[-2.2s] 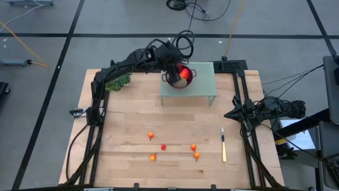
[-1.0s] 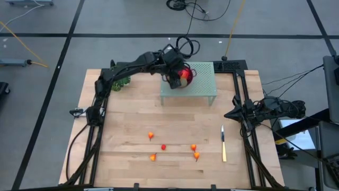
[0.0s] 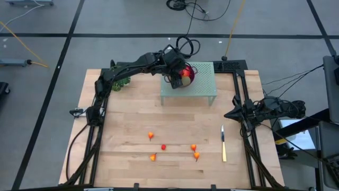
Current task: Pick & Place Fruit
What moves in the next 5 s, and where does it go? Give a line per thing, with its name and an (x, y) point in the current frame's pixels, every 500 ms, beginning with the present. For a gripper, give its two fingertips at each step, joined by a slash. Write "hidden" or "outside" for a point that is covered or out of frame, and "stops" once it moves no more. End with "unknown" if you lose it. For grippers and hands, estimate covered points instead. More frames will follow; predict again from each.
robot's left gripper: (178, 68)/(181, 76) (176, 65)/(179, 75) (174, 61)/(178, 72) (167, 76)/(172, 87) (155, 97)/(163, 105) (149, 117)/(158, 123) (144, 127)/(153, 133) (143, 130)/(152, 135) (145, 133)/(153, 137) stops

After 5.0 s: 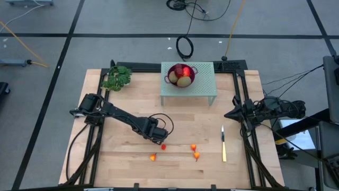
small orange pear: hidden hidden hidden hidden (170, 93) (177, 71) (185, 63) (191, 66) (192, 69) (191, 71) (190, 72)
robot's left gripper: (145, 133)/(153, 138) (146, 134)/(152, 137) (151, 135)/(154, 136) (166, 115)/(168, 117) (171, 93)/(174, 95) (177, 70)/(180, 72) (186, 61)/(188, 63) (193, 65)/(195, 68) (192, 67)/(194, 70) (190, 69)/(192, 72) (190, 69)/(193, 73)

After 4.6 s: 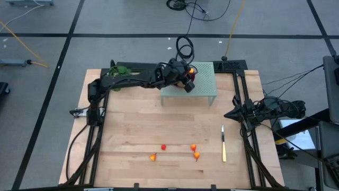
robot's left gripper: (191, 70)/(193, 72) (190, 69)/(193, 73) (190, 68)/(193, 73) (189, 66)/(193, 72) (187, 78)/(191, 84) (183, 110)/(183, 110) (170, 137)/(170, 137) (155, 154)/(155, 155) (152, 158)/(155, 160) (147, 154)/(156, 162) (146, 154)/(154, 162)

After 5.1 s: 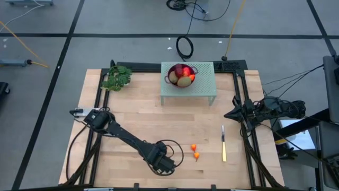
small orange pear: hidden hidden hidden hidden hidden hidden hidden (169, 73) (171, 65) (174, 64) (174, 62)
robot's left gripper: (146, 154)/(153, 163) (148, 154)/(155, 163) (147, 153)/(154, 161) (147, 154)/(153, 162) (149, 155)/(153, 159) (149, 155)/(151, 158) (155, 120)/(158, 123) (167, 77)/(170, 80) (170, 63)/(172, 66) (174, 63)/(176, 66) (174, 62)/(176, 64)

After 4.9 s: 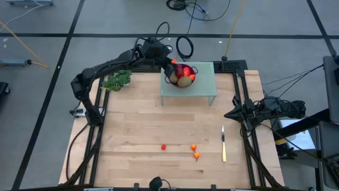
small orange pear: (174, 62) (173, 64) (173, 65) (173, 66) (173, 67) stops
robot's left gripper: (174, 62)/(176, 64) (172, 63)/(174, 65) (173, 66)/(175, 68) (173, 67)/(175, 69) (173, 67)/(175, 69) (173, 66)/(176, 69) (173, 65)/(176, 68) (168, 57)/(171, 60) (172, 76)/(173, 77) (176, 92)/(176, 92) (181, 108)/(181, 109)

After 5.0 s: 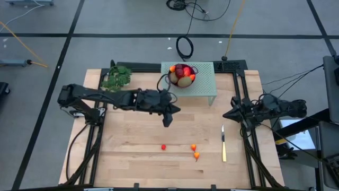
robot's left gripper: (181, 108)/(181, 109) (171, 114)/(171, 114) (154, 115)/(154, 115) (142, 118)/(142, 118) (138, 118)/(138, 119) stops
robot's right gripper: (223, 116)/(223, 116) (213, 126)/(213, 126) (203, 133)/(203, 133) (197, 139)/(197, 139) (194, 146)/(194, 145) (197, 152)/(197, 145) (196, 151)/(196, 144) (195, 151)/(196, 143) (191, 150)/(198, 142) (188, 145)/(198, 140) (188, 148)/(198, 143)

